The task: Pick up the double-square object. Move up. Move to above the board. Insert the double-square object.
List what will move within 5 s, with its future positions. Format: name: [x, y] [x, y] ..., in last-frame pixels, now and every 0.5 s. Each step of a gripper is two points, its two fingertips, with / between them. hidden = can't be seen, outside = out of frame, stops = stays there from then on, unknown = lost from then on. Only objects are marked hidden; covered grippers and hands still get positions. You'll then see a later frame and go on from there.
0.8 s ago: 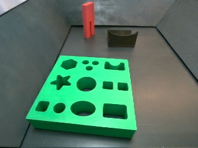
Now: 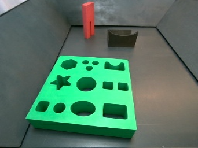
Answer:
red double-square peg: [88, 20] [88, 20] [88, 20] [88, 19] [88, 16] [87, 13] [85, 9] [80, 5] [75, 1] [73, 1] [76, 2]
gripper: [97, 1]/outside [94, 8]/[76, 7] [96, 11]/[79, 11] [92, 15]/[85, 15] [92, 15]/[84, 15] [92, 13]/[84, 13] [91, 1]/[82, 1] outside outside outside outside

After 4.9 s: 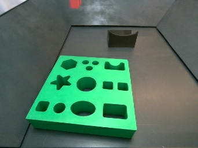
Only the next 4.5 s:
red double-square peg: [75, 2] [83, 3] [91, 5] [99, 7] [102, 17] [102, 22] [102, 28] [106, 37] [112, 48] [119, 58]
gripper: outside outside outside outside outside [115, 7]/[97, 3] [110, 25]/[98, 18] [105, 34]/[100, 26] [105, 34]/[106, 26] [118, 58]/[118, 49]

